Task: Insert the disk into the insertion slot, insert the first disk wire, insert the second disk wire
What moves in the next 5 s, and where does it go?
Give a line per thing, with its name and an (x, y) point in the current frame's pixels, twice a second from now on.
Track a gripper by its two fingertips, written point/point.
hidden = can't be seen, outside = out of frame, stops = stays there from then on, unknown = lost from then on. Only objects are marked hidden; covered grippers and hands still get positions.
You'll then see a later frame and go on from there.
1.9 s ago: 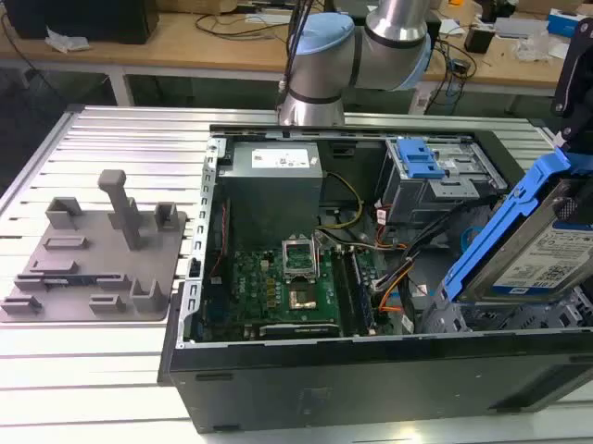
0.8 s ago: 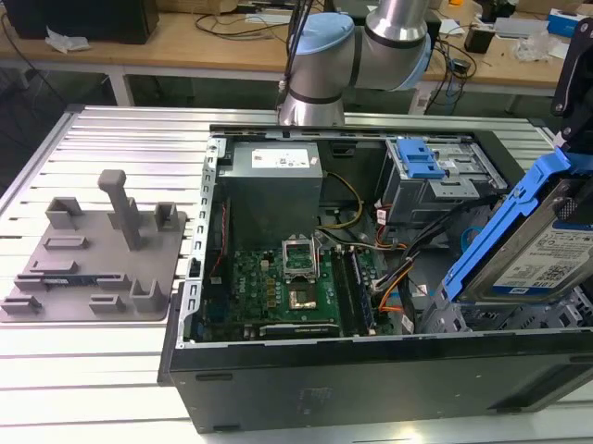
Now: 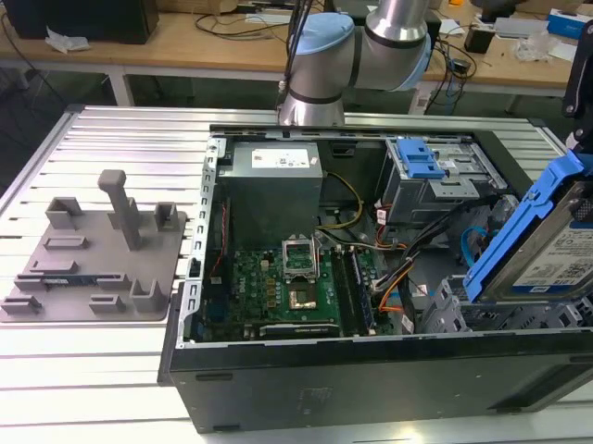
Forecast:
hard disk in blue caddy: (574, 232) (580, 231) (583, 228) (580, 223) (575, 221) (572, 219) (570, 217) (567, 213) (564, 210) stops
gripper: (563, 186)/(585, 212) (576, 184)/outside (575, 183)/outside (572, 178)/(591, 204) (566, 176)/(584, 203) (565, 176)/(584, 203) (565, 175)/(583, 201) (560, 170)/(578, 196) (556, 167)/(575, 192) stops

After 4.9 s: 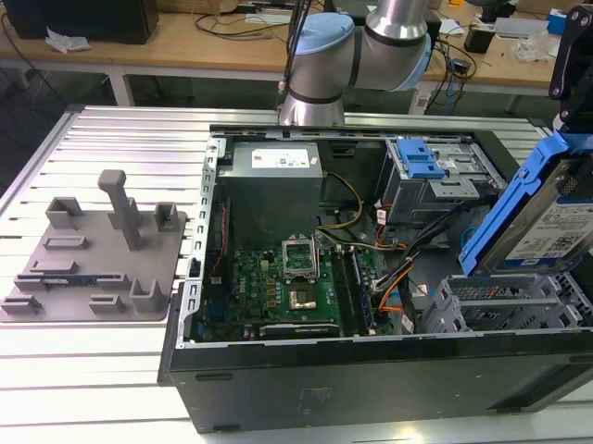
hard disk in blue caddy: (565, 208) (564, 208) (563, 209) (561, 211) (560, 213) (559, 215) (558, 217) (556, 220) (555, 222) stops
gripper: (555, 164)/(576, 188) (553, 163)/(573, 187) (552, 165)/(571, 189) (550, 167)/(570, 191) (549, 169)/(568, 193) (547, 173)/(566, 196) (546, 176)/(565, 200) (545, 178)/(563, 202) (544, 181)/(562, 204) stops

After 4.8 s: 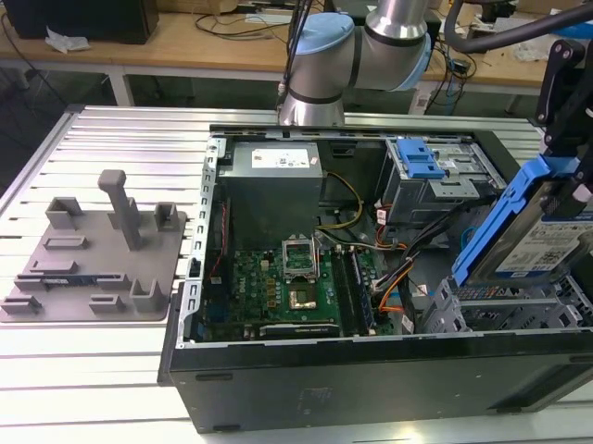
hard disk in blue caddy: (554, 225) (553, 227) (551, 230) (547, 235) (544, 240) (540, 244) (536, 250) (527, 259) (504, 287) (473, 327) (473, 327)
gripper: (542, 184)/(560, 207) (541, 186)/(559, 210) (541, 189)/(558, 213) (539, 192)/(556, 216) (537, 197)/(553, 221) (533, 201)/(550, 225) (530, 207)/(545, 231) (522, 218)/(537, 241) (518, 223)/(534, 248) (515, 214)/(539, 254) (515, 214)/(540, 255)

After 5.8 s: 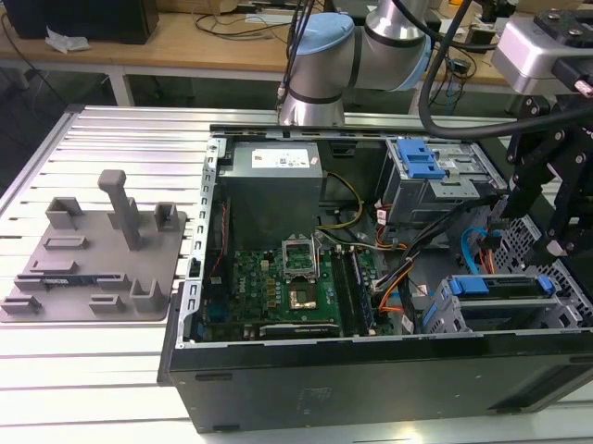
gripper: (514, 214)/(539, 255) (514, 214)/(539, 256) (504, 199)/(527, 236) (498, 192)/(522, 225) (504, 206)/(529, 237) (498, 205)/(521, 234) (493, 198)/(517, 222) (502, 189)/(525, 210) (515, 193)/(538, 215) (511, 198)/(531, 219) (503, 187)/(522, 202)

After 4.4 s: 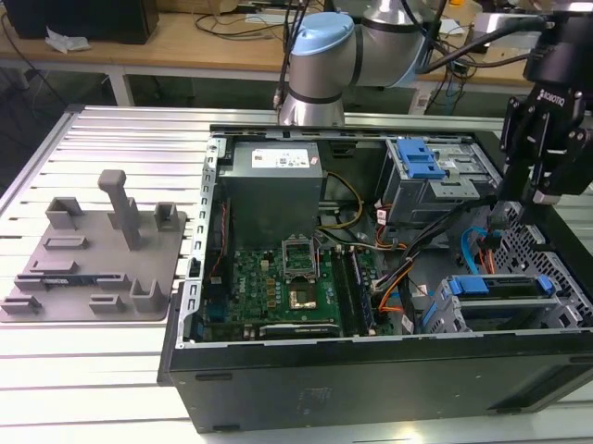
gripper: (512, 197)/(532, 218) (504, 188)/(523, 204) (505, 194)/(526, 208) (502, 198)/(525, 212) (504, 201)/(520, 209) (504, 203)/(519, 211) (505, 202)/(519, 210) (505, 202)/(518, 210) (502, 204)/(514, 212) stops

